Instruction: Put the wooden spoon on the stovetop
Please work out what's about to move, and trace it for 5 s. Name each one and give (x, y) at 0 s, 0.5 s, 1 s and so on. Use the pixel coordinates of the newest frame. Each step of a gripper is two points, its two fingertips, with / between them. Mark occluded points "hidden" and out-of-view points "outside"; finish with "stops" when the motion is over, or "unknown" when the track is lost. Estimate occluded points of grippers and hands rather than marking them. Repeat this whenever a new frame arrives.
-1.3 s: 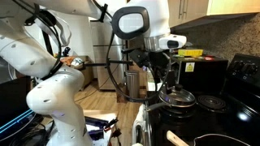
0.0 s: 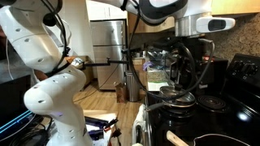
wooden slotted spoon: (181, 142) (181, 142) (181, 142) (181, 142) (181, 142) (182, 142) (198, 135) (213, 127) (226, 121) (223, 116) (220, 110)
gripper: (199, 94)/(185, 83) (190, 112)/(184, 96) (179, 125)/(179, 106) (169, 138)/(174, 118) outside/(169, 127) (162, 144)/(166, 135) (162, 144)/(164, 137) (172, 128)/(174, 121) (174, 99)/(175, 94) (186, 82)/(184, 79) (183, 98)/(181, 94)

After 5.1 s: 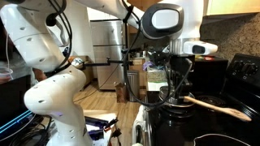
wooden slotted spoon: (219, 109) (199, 123) (190, 127) (187, 128) (184, 129) (182, 130) (182, 132) (182, 135) stops
gripper: (180, 103)/(178, 99) (164, 118)/(163, 113) (154, 125)/(153, 121) (143, 130)/(143, 125) (143, 132)/(143, 127) (143, 134)/(143, 129) (144, 138)/(144, 132) (145, 140)/(145, 134) (144, 144)/(144, 133) outside/(145, 133) (140, 127)/(141, 110)

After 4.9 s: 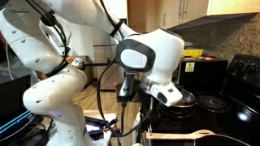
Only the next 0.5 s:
gripper: (140, 132)/(141, 114) (147, 109)/(146, 95)

